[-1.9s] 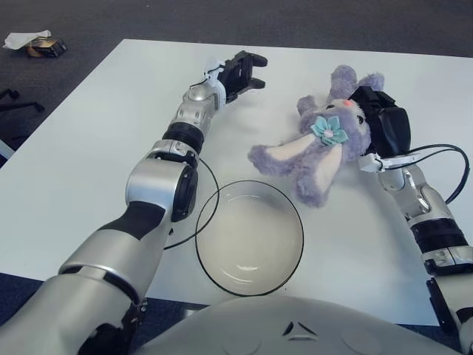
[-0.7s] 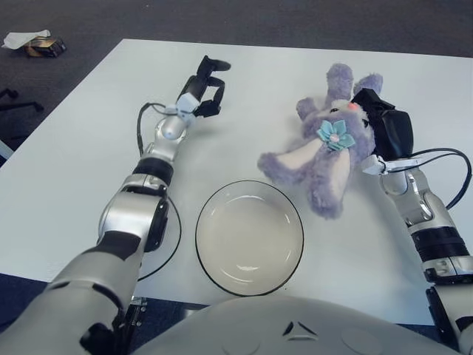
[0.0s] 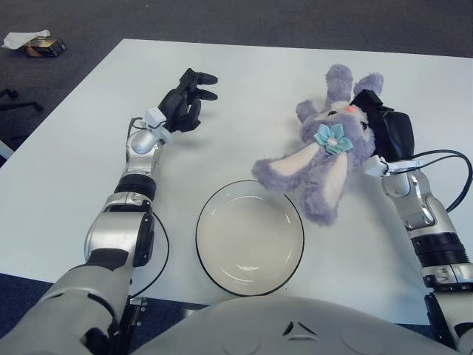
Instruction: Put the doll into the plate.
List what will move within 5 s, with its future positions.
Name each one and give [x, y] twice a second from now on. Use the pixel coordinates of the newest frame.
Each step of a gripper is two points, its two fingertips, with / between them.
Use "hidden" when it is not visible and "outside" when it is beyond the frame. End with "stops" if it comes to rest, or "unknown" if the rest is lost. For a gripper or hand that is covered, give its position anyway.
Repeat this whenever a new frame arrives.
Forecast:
purple plush rabbit doll: [329, 141] [330, 140] [332, 134] [336, 129] [339, 124] [340, 121] [340, 119] [341, 117] stops
left gripper: [199, 101]/[217, 81] [197, 120]/[224, 95] [198, 153]/[229, 121] [203, 179]/[235, 141] [218, 190]/[245, 146] [235, 195]/[257, 144] [242, 200]/[262, 145] [248, 206]/[265, 146] [254, 212]/[265, 150] [257, 212]/[265, 144] [257, 205]/[266, 131]
right gripper: [353, 134]/[349, 105] [354, 134]/[350, 104] [356, 134]/[355, 102] [359, 135]/[359, 99] [361, 135]/[363, 97] [362, 134]/[365, 96] [362, 134]/[366, 94] [362, 134]/[367, 93] stops

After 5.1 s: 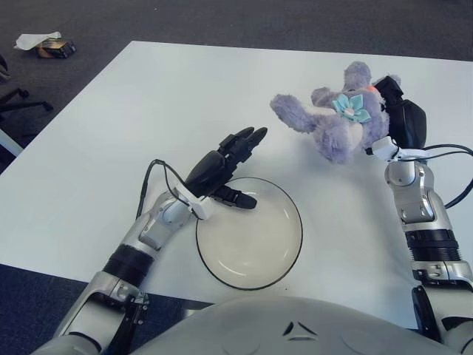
left gripper: [256, 204]/[267, 129] [258, 201]/[270, 126] [262, 189]/[271, 114] [274, 176]/[279, 101] [281, 176]/[286, 107] [283, 177]/[289, 113] [282, 176]/[289, 113] [272, 166]/[282, 99] [266, 168]/[284, 106] [262, 181]/[292, 121] [259, 193]/[299, 134]

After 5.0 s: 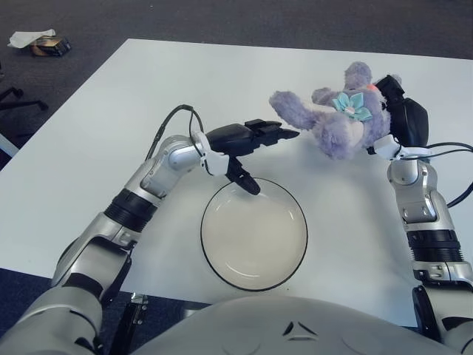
white plate with dark rim: [254, 234] [254, 234] [254, 234] [254, 234] [254, 234] [254, 233] [251, 227] [249, 221] [251, 216] [254, 212] [264, 194]
left gripper: [259, 193]/[299, 134] [257, 195]/[296, 135] [257, 197]/[294, 136] [259, 199]/[296, 138] [259, 201]/[297, 143] [259, 202]/[297, 146] [261, 202]/[297, 148] [262, 202]/[297, 150] [265, 197]/[300, 145] [269, 191]/[304, 138] [276, 177]/[304, 129]

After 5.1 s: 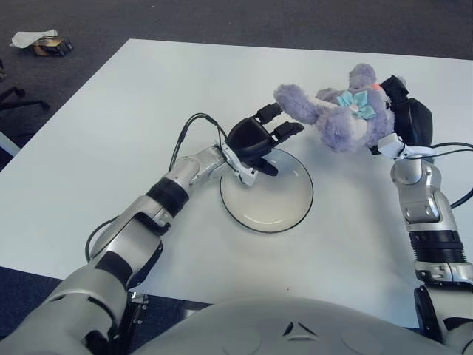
purple plush rabbit doll: [348, 110] [348, 110] [348, 113] [348, 115] [347, 115] [347, 115] [347, 115] [347, 115] [344, 112] [334, 114] [323, 117]
white plate with dark rim: [266, 190] [271, 181] [272, 173] [272, 168] stops
left gripper: [277, 174]/[304, 126] [283, 161]/[308, 118] [284, 153]/[306, 110] [285, 149]/[304, 106] [286, 148]/[302, 102] [287, 137]/[299, 89] [274, 113]/[289, 67] [245, 93]/[264, 41] [234, 89]/[245, 45] [236, 95]/[245, 56] [234, 100]/[242, 64]
right gripper: [369, 135]/[376, 89] [369, 135]/[376, 89] [368, 137]/[376, 94] [368, 138]/[375, 95] [368, 138]/[375, 95] [368, 138]/[376, 95] [369, 138]/[376, 95] [369, 138]/[376, 95] [366, 133]/[371, 89] [359, 126]/[359, 82] [346, 123]/[344, 80]

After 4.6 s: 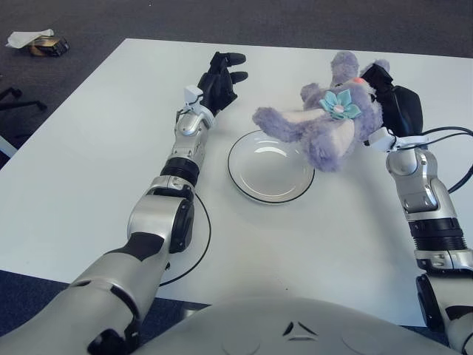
purple plush rabbit doll: [333, 114] [320, 118] [308, 122] [297, 127] [288, 135] [278, 144] [272, 147] [268, 152] [266, 158] [267, 164] [263, 165]
white plate with dark rim: [271, 166] [271, 166] [271, 166] [271, 166] [271, 166] [271, 167] [270, 167] [269, 169] [267, 173] [266, 178] [266, 179]
left gripper: [236, 96]/[245, 58] [233, 101]/[241, 65] [230, 105]/[236, 71] [228, 109]/[232, 77] [229, 111]/[233, 79] [229, 113]/[234, 81] [230, 115]/[235, 84] [230, 116]/[236, 86] stops
right gripper: [358, 125]/[357, 81] [343, 123]/[341, 80] [329, 120]/[325, 79] [316, 118]/[310, 79] [306, 120]/[298, 83] [298, 127]/[289, 93] [293, 131]/[283, 97] [290, 136]/[278, 104] [289, 145]/[276, 116] [293, 156]/[281, 127] [294, 159]/[282, 122]

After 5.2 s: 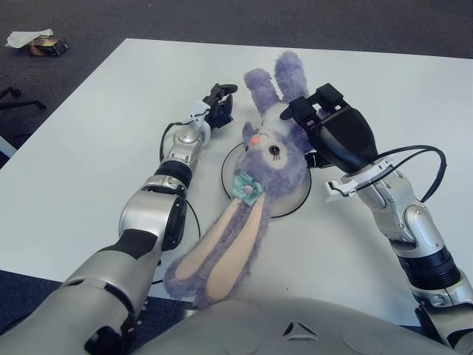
left gripper: [232, 118]/[237, 88] [233, 119]/[238, 88] [234, 119]/[238, 89] [234, 119]/[240, 89] [235, 120]/[240, 90] [237, 121]/[242, 90] [239, 121]/[243, 91] [237, 129]/[243, 96] [230, 127]/[236, 92] [224, 126]/[229, 94] [220, 125]/[223, 97]
right gripper: [294, 158]/[281, 117] [296, 159]/[286, 109] [304, 156]/[296, 100] [340, 141]/[328, 83] [374, 128]/[355, 70] [369, 130]/[358, 83] [365, 132]/[361, 97] [353, 113]/[354, 100] [353, 123]/[353, 117] [361, 118]/[362, 112] [368, 115]/[369, 109]

